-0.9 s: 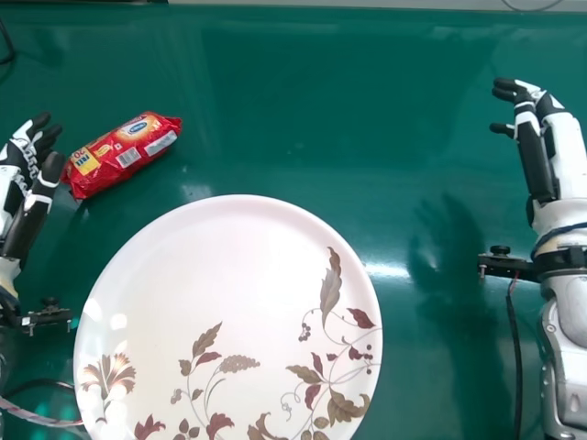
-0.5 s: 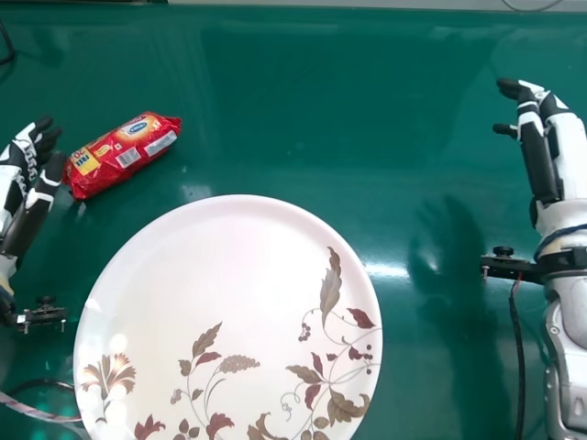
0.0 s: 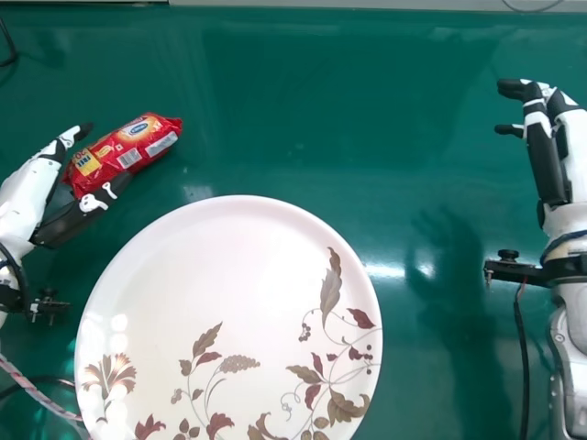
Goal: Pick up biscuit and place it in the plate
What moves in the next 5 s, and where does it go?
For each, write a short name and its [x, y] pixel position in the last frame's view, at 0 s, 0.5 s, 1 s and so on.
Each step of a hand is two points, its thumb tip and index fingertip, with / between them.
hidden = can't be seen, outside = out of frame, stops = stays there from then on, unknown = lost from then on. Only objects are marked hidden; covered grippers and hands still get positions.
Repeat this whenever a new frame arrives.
red biscuit packet: [121, 154] [121, 154] [120, 152] [121, 149] [118, 144] [106, 137] [109, 142] [116, 150] [143, 126] [207, 202] [248, 304]
left robot hand: [127, 175]/[91, 126] [136, 179]/[97, 126] [135, 177]/[97, 130] [134, 171]/[98, 128] [130, 158]/[96, 122] [119, 142]/[88, 121] [121, 148]/[94, 128] [127, 159]/[103, 137] [147, 148]/[118, 111] [208, 231]/[185, 177] [246, 329]/[234, 271]
right robot hand: [532, 85]/[499, 84] [535, 90]/[503, 86] [537, 88]/[504, 87] [539, 87]/[506, 87] [541, 88]/[507, 86] [546, 88]/[509, 85] [549, 89]/[510, 85] [551, 90]/[512, 86] [546, 83]/[504, 82] stops

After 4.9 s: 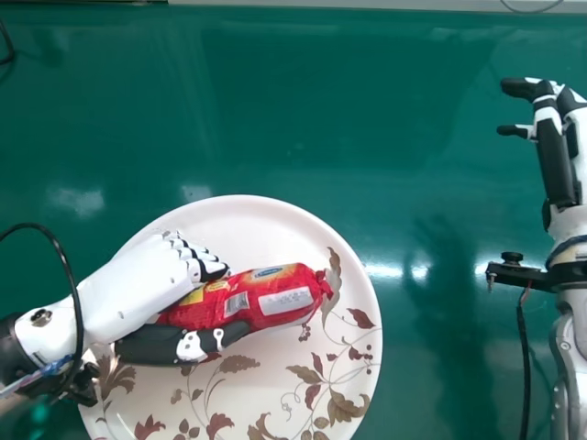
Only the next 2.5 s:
red biscuit packet: [244, 300] [265, 322] [286, 344] [291, 343] stops
left robot hand: [246, 326]/[230, 273] [247, 341]/[247, 264] [248, 356]/[264, 256] [204, 270]/[204, 174] [141, 174]/[124, 97] [97, 132]/[77, 71]

